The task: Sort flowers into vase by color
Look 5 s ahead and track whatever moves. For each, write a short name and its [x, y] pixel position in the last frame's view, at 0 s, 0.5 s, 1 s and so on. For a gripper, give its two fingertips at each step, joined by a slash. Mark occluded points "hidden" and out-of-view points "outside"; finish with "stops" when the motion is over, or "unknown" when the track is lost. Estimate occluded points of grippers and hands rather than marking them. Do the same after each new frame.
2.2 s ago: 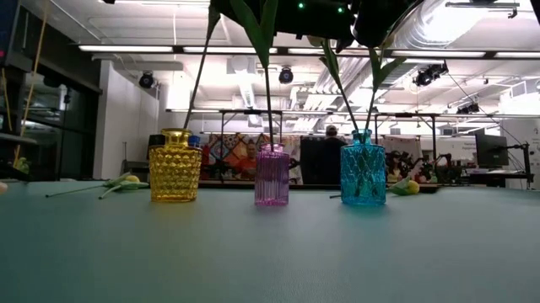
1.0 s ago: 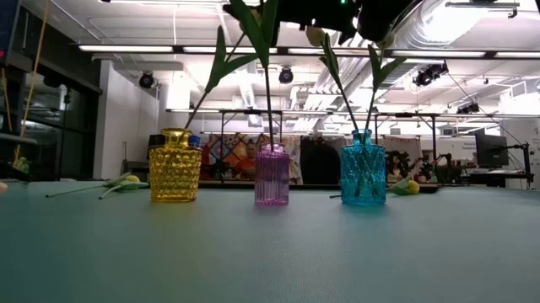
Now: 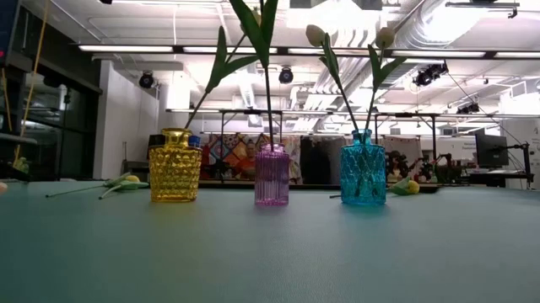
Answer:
yellow tulip: [124, 184] [124, 184] [124, 184] [124, 184] [130, 180] [135, 176] [148, 146] [166, 100] [184, 53] [188, 44] [189, 63]
robot's left gripper: outside outside [178, 64]/[189, 56] [127, 148]/[143, 147] [117, 181]/[134, 181] [125, 193]/[134, 193] [183, 87]/[184, 86] [208, 17]/[208, 17] [200, 30]/[200, 30] [204, 39]/[204, 38] [197, 41]/[200, 26]

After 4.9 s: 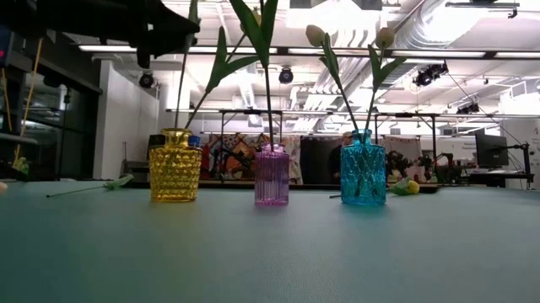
yellow tulip: [188, 44] [191, 89] [192, 95] stops
yellow tulip: [391, 189] [391, 189] [391, 189] [391, 189] [391, 189] [391, 189] [388, 184] [378, 165] hidden hidden [188, 6]
robot's left gripper: [199, 40]/[201, 29] [194, 22]/outside outside outside outside outside outside outside stops
robot's right gripper: outside outside outside/[374, 3] [375, 122]/[398, 131] [380, 172]/[408, 173] [387, 186]/[417, 184] [395, 198]/[409, 197] [372, 144]/[373, 144] outside outside outside

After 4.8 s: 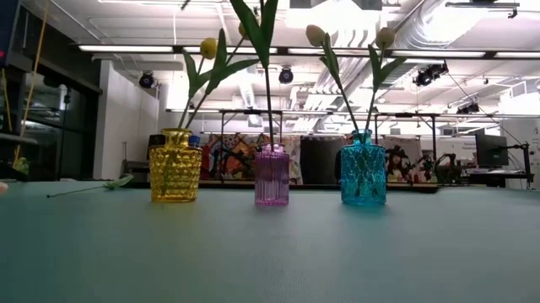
yellow tulip: [186, 3] [191, 10] [188, 28] [186, 38] [186, 42] [165, 51] [176, 74] [163, 80] [152, 84] stops
robot's left gripper: outside outside outside outside outside outside outside outside outside [161, 3]/outside [146, 80]/[168, 74]
robot's right gripper: outside outside [187, 5]/[187, 5] [181, 18]/[181, 18] [179, 19]/[182, 22] outside/[189, 17] [184, 16]/[202, 34] outside/[206, 14] outside outside outside

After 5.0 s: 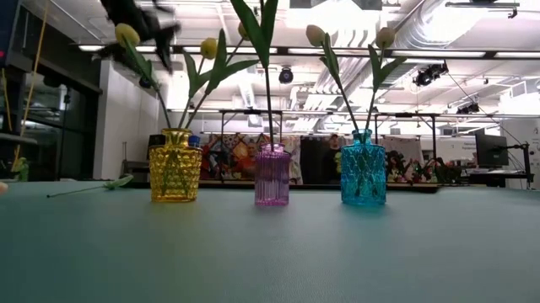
dark purple tulip: [106, 185] [106, 185] [106, 185] [106, 185] [122, 184] [149, 177] [172, 57] hidden hidden [289, 8] [282, 19]
robot's left gripper: [146, 80]/[168, 74] [119, 140]/[145, 141] [113, 163]/[139, 167] [108, 178]/[134, 184] [129, 186]/[136, 187] [162, 162]/[162, 162] [170, 40]/[170, 40] outside outside outside outside
robot's right gripper: outside outside outside outside/[307, 0] outside/[308, 2] outside/[308, 2] outside/[307, 1] outside outside outside outside

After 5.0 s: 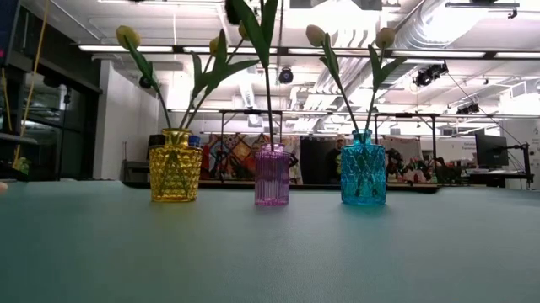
yellow tulip: [213, 88] [217, 89] [220, 90] [224, 91] [227, 92] [229, 92] [222, 85] [216, 87] stops
dark purple tulip: [282, 19] [280, 37] [280, 43] [283, 47] [286, 50] [293, 63] [286, 97] stops
robot's left gripper: outside [284, 14]/[284, 14] [286, 23]/[286, 23] [289, 26]/[289, 26] [293, 27]/[294, 27] [293, 33]/[297, 29] [284, 21]/[294, 3] outside outside [20, 28]/outside outside

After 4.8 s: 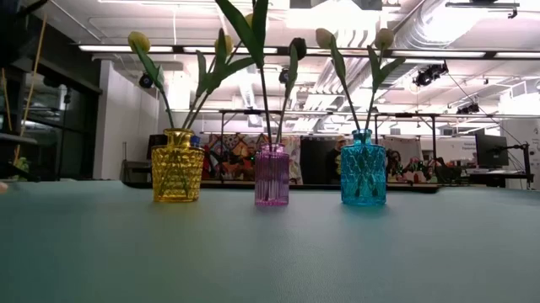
pale pink tulip: [2, 188] [8, 189] [13, 189] [22, 182] [47, 117] [72, 53] [89, 10] hidden [328, 10] [348, 22] [357, 32]
robot's left gripper: outside outside outside outside outside [41, 141]/[41, 140] outside outside outside outside outside

